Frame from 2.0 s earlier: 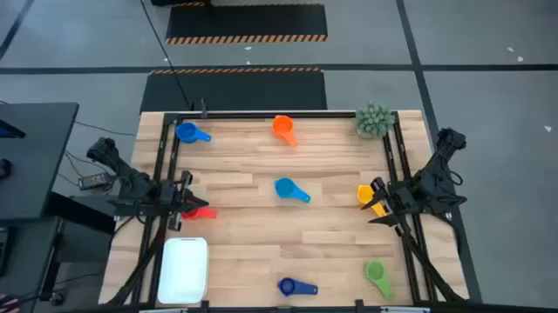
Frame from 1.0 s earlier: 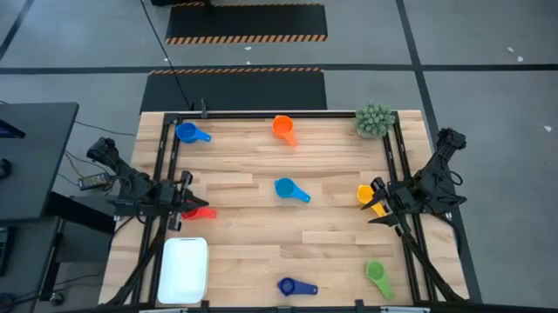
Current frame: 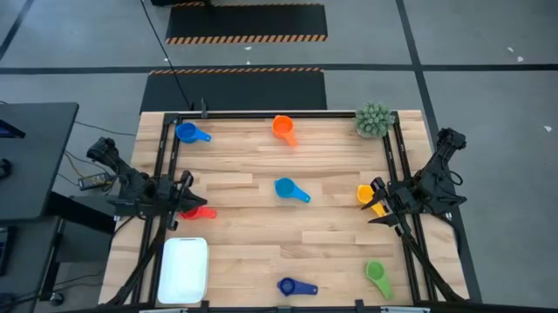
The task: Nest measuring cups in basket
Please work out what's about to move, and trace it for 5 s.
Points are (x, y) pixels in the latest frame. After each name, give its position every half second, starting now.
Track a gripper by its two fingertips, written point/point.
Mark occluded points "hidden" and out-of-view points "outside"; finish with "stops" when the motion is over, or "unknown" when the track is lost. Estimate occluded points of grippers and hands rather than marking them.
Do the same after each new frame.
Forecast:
robot's left gripper: (207, 202)/(207, 203) (201, 173)/(201, 173) (185, 136)/(185, 136) (193, 132)/(193, 132) (236, 141)/(236, 142) (266, 128)/(267, 130) (269, 122)/(271, 128) (278, 133)/(279, 139) (278, 130)/(279, 136) (276, 127)/(276, 132) (278, 132)/(277, 138)
robot's right gripper: (368, 222)/(362, 210) (368, 222)/(362, 210) (368, 222)/(362, 210) (368, 222)/(362, 210) (371, 219)/(364, 207) (380, 210)/(370, 200) (388, 199)/(377, 189) (401, 193)/(388, 184) (382, 177)/(376, 166) (372, 155)/(377, 147) (379, 147)/(383, 140)

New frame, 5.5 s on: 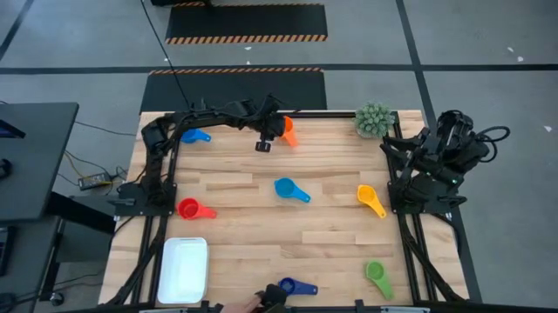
orange measuring cup: (284, 129) (284, 129) (284, 129) (286, 127) (282, 123) (277, 144) (274, 149) stops
robot's left gripper: (279, 131)/(278, 136) (282, 130)/(281, 135) (281, 132)/(280, 137) (282, 133)/(282, 133) (279, 130)/(279, 131) (278, 150)/(278, 151) (275, 155)/(275, 155) (274, 154)/(275, 156) (286, 134)/(287, 136) (283, 110)/(284, 113) (260, 94)/(261, 97)
robot's right gripper: (380, 146)/(384, 139) (381, 143)/(385, 137) (382, 142)/(385, 136) (382, 142)/(385, 135) (382, 142)/(385, 135) (382, 142)/(385, 135) (382, 142)/(385, 135) (382, 142)/(385, 135) (382, 141)/(386, 133) (393, 120)/(397, 113) (387, 117)/(394, 111)

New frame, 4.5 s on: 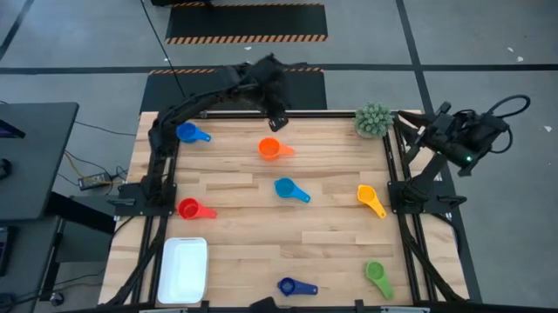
robot's left gripper: (283, 110)/(284, 113) (260, 94)/(261, 97) (236, 104)/(237, 107) (222, 106)/(223, 109) (220, 105)/(221, 108) (219, 108)/(220, 111) (206, 118)/(207, 121) (183, 120)/(185, 122) (189, 130)/(192, 132) (189, 130)/(189, 131) (186, 132)/(192, 137)
robot's right gripper: (393, 120)/(397, 113) (387, 117)/(394, 111) (378, 105)/(386, 100) (356, 102)/(361, 99) (352, 109)/(352, 109) (339, 138)/(339, 138) (320, 132)/(320, 132) (310, 119)/(310, 119) (308, 111)/(308, 111) stops

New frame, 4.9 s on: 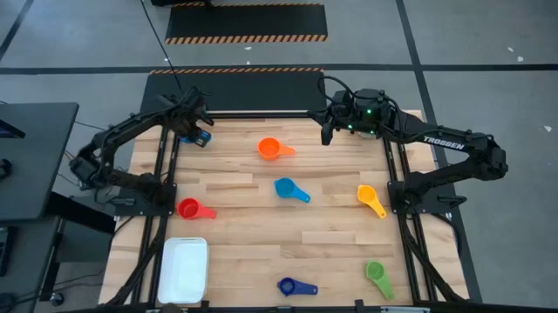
blue measuring cup: (191, 133) (191, 133) (191, 133) (191, 133) (191, 133) (190, 132) (201, 130) (238, 129) (266, 140) (272, 145) (271, 149)
robot's left gripper: (188, 133)/(194, 136) (189, 137)/(195, 141) (187, 138)/(192, 142) (187, 138)/(192, 143) (187, 139)/(192, 143) (188, 141)/(189, 141) (199, 136)/(199, 136) (236, 140)/(237, 140) (267, 151)/(267, 151) (264, 153)/(264, 153) (261, 151)/(264, 156)
robot's right gripper: (306, 113)/(307, 113) (306, 113)/(306, 113) (307, 109)/(307, 108) (306, 107)/(306, 107) (306, 107)/(306, 106) (306, 106)/(306, 105) (318, 101)/(318, 101) (327, 99)/(327, 99) (333, 105)/(334, 105) stops

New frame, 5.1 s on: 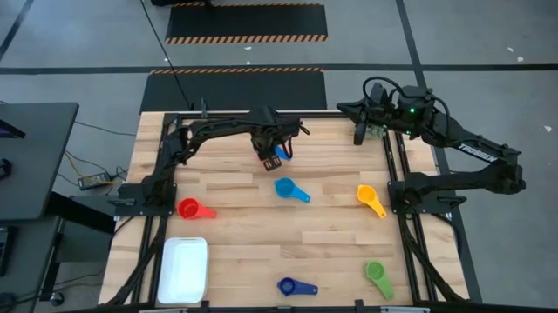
red measuring cup: (194, 210) (194, 210) (194, 210) (194, 210) (194, 210) (194, 210) (194, 210) (194, 210) (194, 210) (194, 207) (206, 198)
robot's left gripper: (260, 151)/(263, 156) (265, 139)/(268, 144) (258, 152)/(261, 158) (259, 170)/(262, 176) (212, 196)/(216, 199) (183, 206)/(187, 209) (186, 216)/(187, 216) (187, 210)/(193, 215) (187, 217)/(192, 222) (187, 219)/(188, 221) (201, 216)/(201, 217)
robot's right gripper: (337, 106)/(337, 106) (343, 124)/(343, 123) (339, 148)/(339, 147) (337, 161)/(337, 157) (337, 171)/(337, 165) (334, 174)/(333, 169) stops

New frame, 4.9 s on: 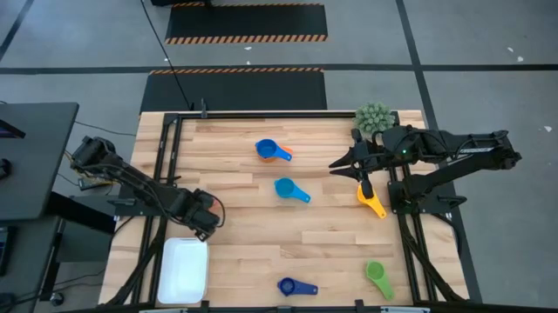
red measuring cup: (198, 206) (238, 168) (266, 147) (272, 146) (271, 148) (271, 149) hidden hidden (271, 149) stops
robot's left gripper: (197, 220)/(197, 221) (232, 184)/(232, 185) (270, 147)/(270, 148) (268, 151)/(268, 152) (265, 150)/(265, 153) (261, 150)/(262, 155) (271, 166)/(272, 170) (263, 166)/(263, 166) (240, 146)/(240, 146) (218, 144)/(218, 144) (206, 150)/(206, 150)
robot's right gripper: (330, 173)/(329, 168) (336, 163)/(335, 157) (337, 154)/(337, 148) (337, 148)/(338, 143) (337, 148)/(338, 143) (337, 148)/(338, 143) (339, 138)/(341, 134) (342, 136)/(342, 135) (333, 157)/(333, 157) (301, 167)/(301, 167) (290, 181)/(292, 174)

